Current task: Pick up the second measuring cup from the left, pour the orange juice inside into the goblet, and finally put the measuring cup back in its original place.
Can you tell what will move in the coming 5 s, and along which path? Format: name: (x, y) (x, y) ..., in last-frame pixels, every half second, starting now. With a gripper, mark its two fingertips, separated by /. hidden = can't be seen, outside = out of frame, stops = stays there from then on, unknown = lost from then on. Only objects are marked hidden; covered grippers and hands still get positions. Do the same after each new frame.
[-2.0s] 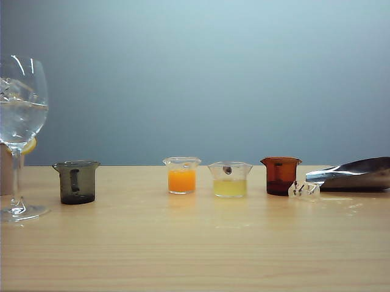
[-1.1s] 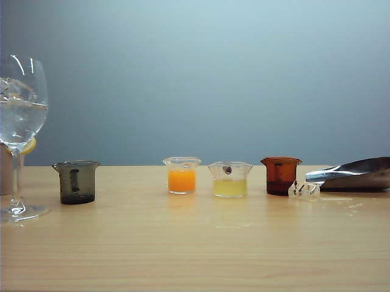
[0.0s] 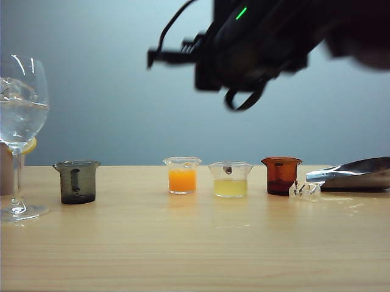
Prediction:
robot's right gripper: (211, 76)/(214, 76) (169, 119)/(172, 119) (154, 153)/(202, 160) (143, 161)/(191, 166) (147, 168)/(193, 171) (156, 171)/(201, 175) (150, 169)/(194, 174) (149, 177)/(192, 181) stops

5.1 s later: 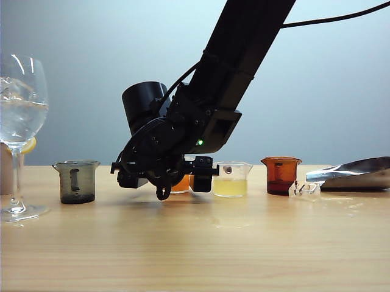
clear measuring cup of orange juice: (177, 175) (174, 175) (172, 175) (172, 175) (169, 175) (163, 172) (155, 151) (149, 99) (139, 44) (119, 30) (99, 27)
robot's right gripper: (148, 179)/(192, 181) (152, 180)/(188, 181) (156, 179)/(191, 181) (155, 180)/(189, 182) (159, 180)/(183, 181) (149, 180)/(173, 180) (143, 159)/(168, 159) (137, 91)/(162, 93) (117, 50)/(142, 54) (96, 35)/(120, 40) (75, 34)/(99, 40)

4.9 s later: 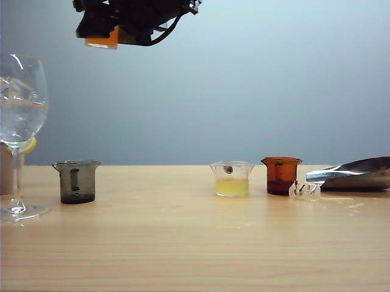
clear measuring cup of orange juice: (103, 27) (82, 29) (63, 29) (53, 31) (47, 29) (45, 28) (45, 28) (43, 26) (42, 24) (40, 22) (39, 22)
robot's right gripper: (78, 33)/(102, 39) (57, 34)/(82, 37) (37, 35)/(61, 34) (29, 39)/(53, 33) (24, 37)/(46, 28) (26, 39)/(47, 27) (29, 41)/(48, 27) (27, 41)/(45, 24) (29, 37)/(46, 19) (28, 37)/(44, 17) (28, 37)/(43, 16)

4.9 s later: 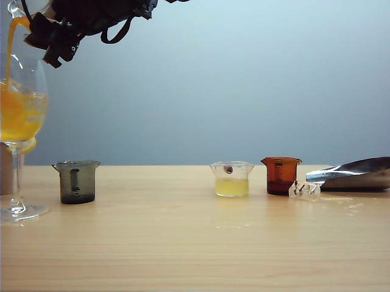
clear measuring cup of orange juice: (39, 22) (38, 21) (37, 20) (35, 18) (28, 26) (26, 24) (26, 21) (26, 21) (24, 21) (45, 28) (93, 36)
robot's right gripper: (29, 38)/(43, 17) (29, 37)/(42, 14) (29, 38)/(40, 14) (30, 39)/(39, 14) (25, 48)/(31, 20) (22, 50)/(25, 20) (24, 48)/(24, 17) (24, 46)/(24, 15) (23, 45)/(23, 14) (32, 46)/(46, 25) (80, 36)/(101, 31)

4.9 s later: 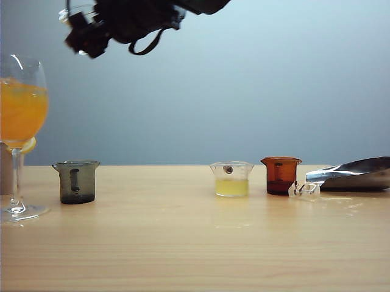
clear measuring cup of orange juice: (89, 29) (111, 66) (132, 102) (135, 138) (134, 163) (133, 175) (128, 179) (123, 181) stops
robot's right gripper: (70, 41)/(90, 32) (110, 59)/(131, 58) (125, 111)/(147, 111) (108, 153)/(133, 150) (114, 172)/(139, 170) (115, 181)/(140, 179) (105, 189)/(143, 185) (98, 191)/(144, 188) (95, 196)/(141, 192) (101, 177)/(149, 176) (158, 46)/(161, 47)

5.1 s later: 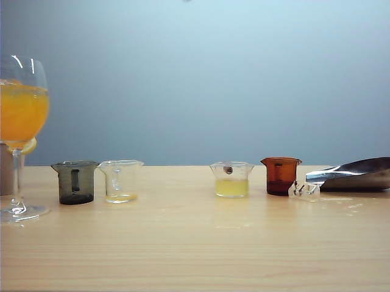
robot's right gripper: outside outside (282, 5)/(284, 6) (282, 5)/(284, 6) (281, 6)/(284, 6) (281, 6)/(284, 6) (281, 6)/(284, 6) (368, 22)/(370, 22) outside outside outside

